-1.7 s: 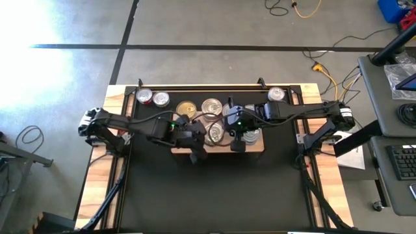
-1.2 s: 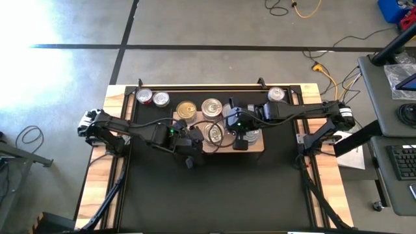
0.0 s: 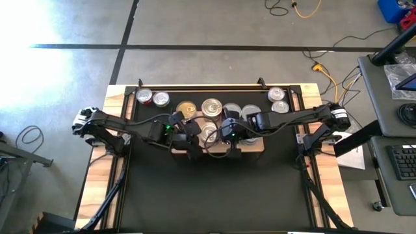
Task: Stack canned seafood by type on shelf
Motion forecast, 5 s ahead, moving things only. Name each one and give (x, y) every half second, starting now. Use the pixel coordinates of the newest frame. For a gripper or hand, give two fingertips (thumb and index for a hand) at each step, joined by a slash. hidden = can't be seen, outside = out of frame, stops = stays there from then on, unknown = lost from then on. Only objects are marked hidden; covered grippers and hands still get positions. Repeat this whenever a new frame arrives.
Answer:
left gripper: (201, 141)/(199, 127) (199, 141)/(197, 126) (196, 142)/(195, 127) (194, 143)/(193, 128) (199, 142)/(198, 128) (202, 141)/(201, 127) (186, 135)/(185, 122) (158, 124)/(160, 112) (148, 117)/(153, 105) (146, 113)/(155, 100) (147, 110)/(159, 100)
right gripper: (219, 126)/(220, 141) (219, 126)/(220, 141) (224, 128)/(225, 142) (230, 130)/(231, 143) (232, 130)/(233, 143) (234, 129)/(235, 142) (236, 133)/(236, 146) (238, 140)/(236, 153) (238, 133)/(237, 147) (248, 118)/(245, 131) (253, 107)/(250, 121)

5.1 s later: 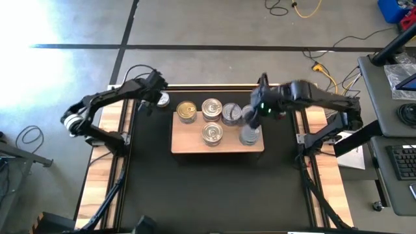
red-labelled can with silver lid: hidden (144, 97) (144, 97) (144, 97) (144, 97) hidden (144, 97) (145, 97) (146, 102) (145, 108) (144, 110)
silver pull-tab can: (161, 100) (161, 101) (161, 118) (151, 136) (139, 153) (136, 157) stops
left gripper: (148, 109)/(160, 100) (150, 109)/(164, 98) (152, 123)/(165, 112) (149, 124)/(161, 113) (145, 121)/(156, 111) (140, 108)/(151, 101) (140, 105)/(153, 102) (138, 100)/(150, 96) (138, 103)/(151, 97) (137, 111)/(151, 106) (137, 109)/(151, 107)
right gripper: (253, 105)/(251, 119) (264, 88)/(269, 100) (266, 84)/(275, 92) (267, 86)/(279, 90) (268, 90)/(282, 90) (267, 90)/(282, 90) (266, 88)/(278, 90) (255, 87)/(267, 89) (254, 86)/(266, 89) (257, 86)/(269, 89) (260, 87)/(272, 89)
human hand: outside (155, 229)/(159, 227) outside outside outside outside (148, 219)/(155, 223) (142, 216)/(149, 219) (143, 222)/(150, 226) outside outside

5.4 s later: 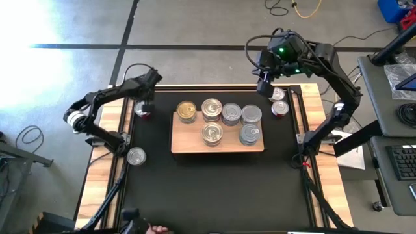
red-labelled can with silver lid: (143, 110) (142, 116) (139, 139) (138, 145) (138, 150) (138, 153) (138, 153) (138, 153) hidden hidden hidden
silver pull-tab can: (136, 157) (136, 157) (136, 157) (136, 161) (135, 166) (135, 169) (135, 169) (135, 169) hidden hidden hidden
left gripper: (138, 105)/(151, 106) (135, 116)/(150, 114) (129, 135)/(144, 133) (130, 142)/(144, 140) (130, 147)/(146, 142) (133, 151)/(147, 146) (139, 150)/(150, 142) (139, 159)/(151, 149) (142, 172)/(154, 162) (146, 183)/(157, 172) (152, 190)/(159, 177)
right gripper: (263, 88)/(275, 90) (262, 88)/(274, 90) (259, 86)/(271, 89) (254, 85)/(265, 88) (255, 87)/(266, 90) (261, 88)/(272, 90) (261, 88)/(272, 90) (263, 88)/(275, 91) (263, 91)/(273, 98) (260, 98)/(267, 107) (252, 108)/(256, 119)

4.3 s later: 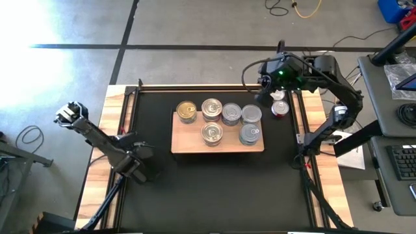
red-labelled can with silver lid: hidden hidden hidden (170, 194) (170, 194) (170, 194) (170, 194) (174, 196) (178, 198) hidden hidden
left gripper: (144, 180)/(156, 170) (150, 187)/(158, 175) (155, 194)/(161, 180) (160, 201)/(163, 185) (157, 201)/(160, 185) (153, 200)/(156, 185) (152, 200)/(155, 186) (160, 203)/(161, 188) (167, 206)/(168, 189) (163, 208)/(162, 193) (155, 211)/(154, 196)
right gripper: (263, 94)/(272, 103) (255, 104)/(261, 115) (247, 114)/(250, 127) (240, 124)/(239, 138) (244, 153)/(243, 168) (249, 183)/(248, 198) (249, 207)/(248, 222) (231, 208)/(230, 222) (213, 208)/(213, 222) (211, 204)/(210, 219) (213, 199)/(210, 215)

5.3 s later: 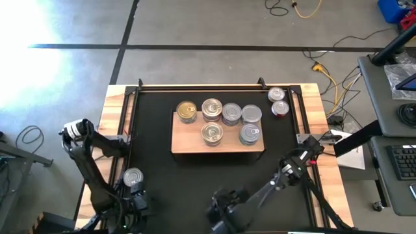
left gripper: (150, 213)/(150, 198) (152, 213)/(151, 198) (154, 214)/(153, 198) (156, 214)/(155, 198) (161, 210)/(160, 196) (176, 207)/(173, 192) (186, 205)/(184, 188) (193, 207)/(192, 189) (199, 211)/(197, 192) (203, 214)/(201, 194) (202, 212)/(202, 192)
right gripper: (214, 196)/(211, 213) (212, 193)/(207, 211) (210, 190)/(204, 209) (207, 187)/(200, 207) (218, 203)/(213, 218) (219, 188)/(218, 205) (227, 183)/(229, 202) (225, 185)/(226, 205) (219, 187)/(220, 208) (214, 189)/(216, 211) (213, 189)/(214, 210)

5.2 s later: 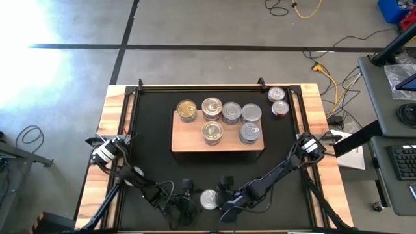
red-labelled can with silver lid: (210, 200) (213, 202) (215, 203) (217, 201) (223, 191) (234, 174) (236, 159) (232, 147) (229, 145) stops
left gripper: (202, 211)/(202, 191) (210, 213)/(210, 191) (215, 214)/(215, 191) (217, 212)/(217, 190) (221, 202)/(220, 180) (233, 186)/(228, 164) (236, 171)/(228, 151) (233, 158)/(223, 141) (231, 155)/(220, 140) stops
right gripper: (213, 189)/(214, 210) (215, 191)/(216, 212) (217, 192)/(218, 213) (221, 189)/(222, 212) (243, 175)/(244, 194) (245, 157)/(246, 177) (246, 147)/(247, 166) (240, 138)/(240, 156) (235, 136)/(236, 153) (229, 133)/(231, 153) (229, 133)/(231, 153)

